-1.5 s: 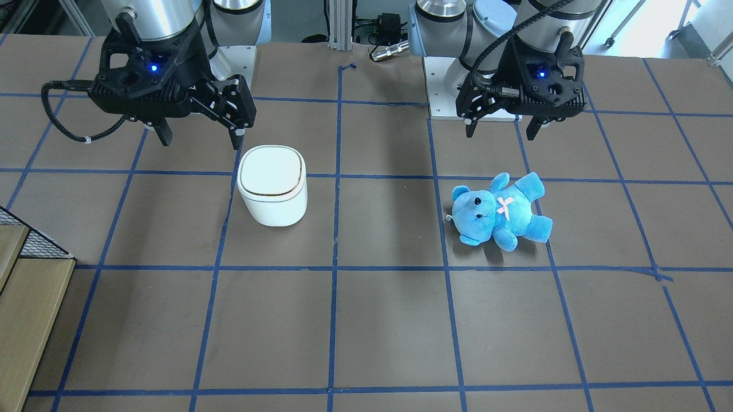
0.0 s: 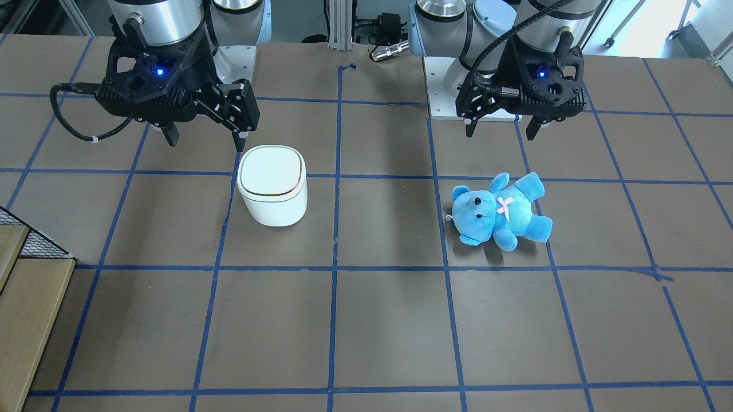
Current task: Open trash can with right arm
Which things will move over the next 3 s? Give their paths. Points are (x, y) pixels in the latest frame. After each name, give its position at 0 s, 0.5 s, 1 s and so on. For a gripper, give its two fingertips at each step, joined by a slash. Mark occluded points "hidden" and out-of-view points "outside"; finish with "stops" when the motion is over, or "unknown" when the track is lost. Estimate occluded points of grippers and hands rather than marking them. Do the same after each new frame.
white trash can lid: (271, 169) (271, 169) (271, 169) (272, 169) (275, 166) (279, 163) (282, 158)
left gripper: (174, 145)/(240, 151) (197, 160)/(246, 162) (219, 174)/(251, 173) (240, 187)/(256, 183) (235, 181)/(255, 176) (229, 174)/(254, 170) (209, 149)/(261, 151)

